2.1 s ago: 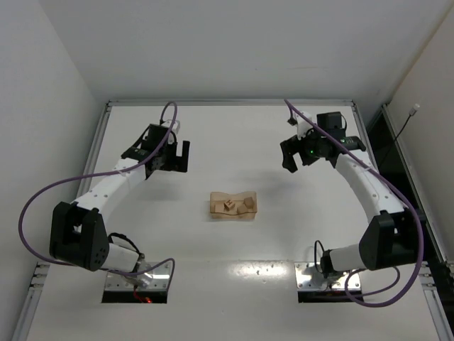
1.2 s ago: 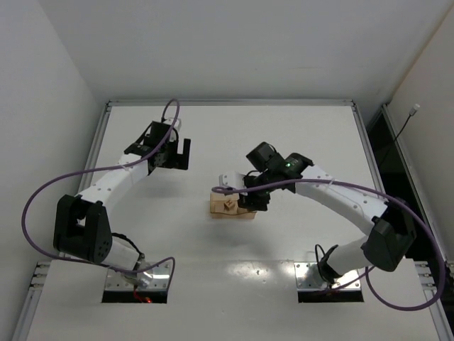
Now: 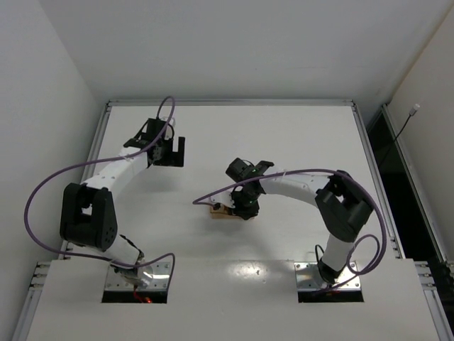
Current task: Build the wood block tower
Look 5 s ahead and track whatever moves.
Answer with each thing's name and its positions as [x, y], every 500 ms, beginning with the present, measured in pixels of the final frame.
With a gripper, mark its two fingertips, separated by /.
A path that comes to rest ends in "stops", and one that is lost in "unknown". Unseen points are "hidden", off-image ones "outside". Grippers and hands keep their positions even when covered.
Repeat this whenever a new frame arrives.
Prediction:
translucent amber plastic bin: [233, 205] [224, 203] [212, 207] [220, 184] [215, 183] [212, 184] [209, 182] [201, 173] [203, 146] [247, 133] [311, 119]
small wooden cube: hidden hidden [227, 211] [233, 196] [228, 195] [232, 199] [245, 202] [277, 221] [287, 228] stops
small wooden cube: hidden [232, 210] [219, 212] [225, 194] [221, 193] [222, 194] [230, 192] [235, 193] stops
small wooden cube: [231, 209] [222, 210] [209, 209] [217, 188] [213, 187] [213, 188] [218, 185] [226, 181] stops
small wooden cube: [229, 205] [220, 205] [207, 205] [214, 183] [208, 181] [207, 184] [208, 183] [212, 177] stops
small wooden cube: [219, 207] [208, 204] [198, 204] [207, 179] [202, 178] [200, 181] [199, 180] [206, 172] [225, 160] stops
robot's left gripper: [158, 161]/[181, 163] [154, 160]/[177, 160] [133, 156]/[155, 151] [134, 157]/[156, 152] [135, 162]/[157, 157] [136, 165]/[157, 160] [135, 166]/[156, 160] [135, 165]/[156, 160] [137, 163]/[158, 158] [143, 162]/[165, 159] [153, 160]/[175, 160]
robot's right gripper: [244, 219]/[244, 217] [235, 211]/[235, 211] [222, 207]/[222, 207] [229, 186]/[229, 186] [222, 183]/[222, 183] [216, 180]/[216, 180] [214, 178]/[214, 178] [203, 168]/[203, 168] [212, 149]/[212, 149] [250, 137]/[250, 137] [313, 127]/[313, 127]

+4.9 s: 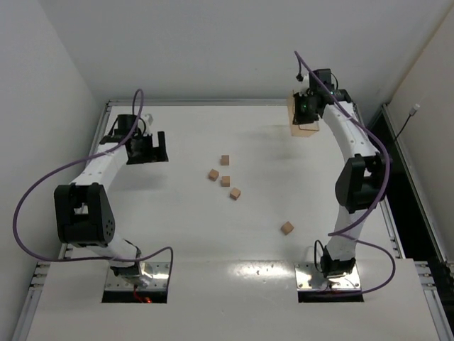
translucent amber plastic bin: [303, 115] [334, 130] stops
small wooden cube: [287, 228] [287, 228] [287, 228] [287, 228] [287, 228] [287, 228] hidden hidden [285, 225] [270, 205] [250, 170]
robot's left gripper: [147, 161]/[169, 160] [159, 153]/[181, 155] stops
robot's right gripper: [295, 122]/[295, 122] [328, 138]/[328, 138] [319, 135]/[332, 132] [299, 155]/[308, 148] [294, 222]/[297, 210] [291, 235]/[290, 222] [289, 236]/[289, 224] [286, 236]/[286, 225] [286, 234]/[287, 226] [265, 207]/[268, 200] [246, 173]/[252, 169]

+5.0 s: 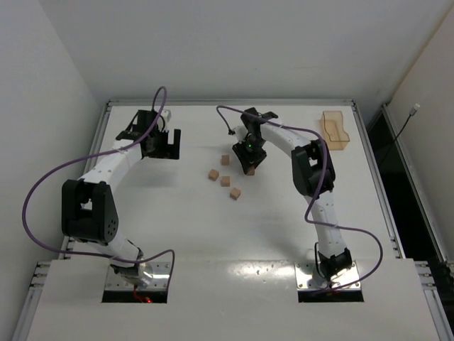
small wooden cube: [250, 170] [249, 181] [244, 183] stops
robot's left gripper: [157, 154]/[180, 156] [157, 154]/[180, 156] [158, 154]/[180, 156] [158, 154]/[180, 156] [158, 154]/[180, 156] [167, 157]/[188, 160] [197, 151]/[217, 156] [217, 158]/[234, 160] [221, 158]/[233, 159] [225, 159]/[229, 160] [221, 154]/[226, 155]
robot's right gripper: [246, 173]/[252, 169] [245, 185]/[251, 182] [241, 185]/[247, 182] [239, 186]/[245, 182] [234, 186]/[246, 179] [243, 151]/[257, 141] [278, 154]/[294, 148] [296, 157]/[313, 155] [294, 159]/[310, 156] [293, 161]/[308, 159] [292, 161]/[307, 159]

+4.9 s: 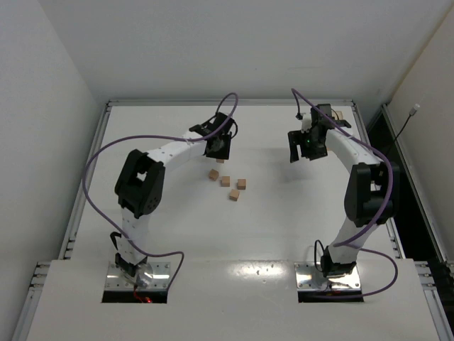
small wooden cube: [220, 158] [227, 159] [233, 163] [234, 172] [236, 176] [239, 178] stops
robot's left gripper: [220, 157]/[225, 158] [228, 155]/[231, 158] [234, 162]/[236, 166] [236, 172]/[236, 176] [239, 176]/[239, 180] [241, 178]/[241, 183] [244, 176]/[244, 180] [244, 176]/[244, 181] [244, 177]/[244, 181] [245, 178]/[244, 182] [245, 176]/[244, 187]

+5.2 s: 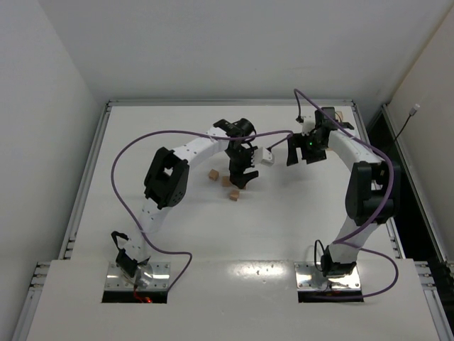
small wooden cube: [214, 175] [214, 175] [214, 175] [214, 175] [214, 175] [214, 175] [213, 174] [224, 158] [241, 143] [244, 167] [243, 171]
robot's left gripper: [246, 174]/[244, 188] [247, 151]/[247, 172] [209, 165]/[213, 173] [218, 160]/[222, 164] [213, 163]/[221, 168] [213, 169]/[221, 173] [211, 171]/[219, 176] [214, 171]/[218, 173] [241, 142]/[242, 146] [247, 165]/[248, 169] [244, 171]/[245, 175]

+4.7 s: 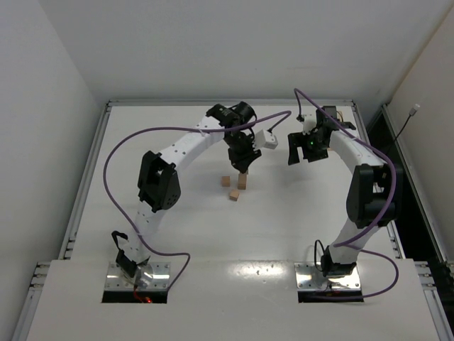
robot's left gripper: [246, 168]/[246, 172] [244, 171]/[245, 174] [244, 173]/[245, 176] [244, 174]/[245, 178] [244, 173]/[246, 179] [244, 168]/[247, 179] [213, 144]/[223, 161] [199, 174]/[207, 176] [207, 175]/[217, 176] [218, 177]/[228, 177] [221, 180]/[231, 180]

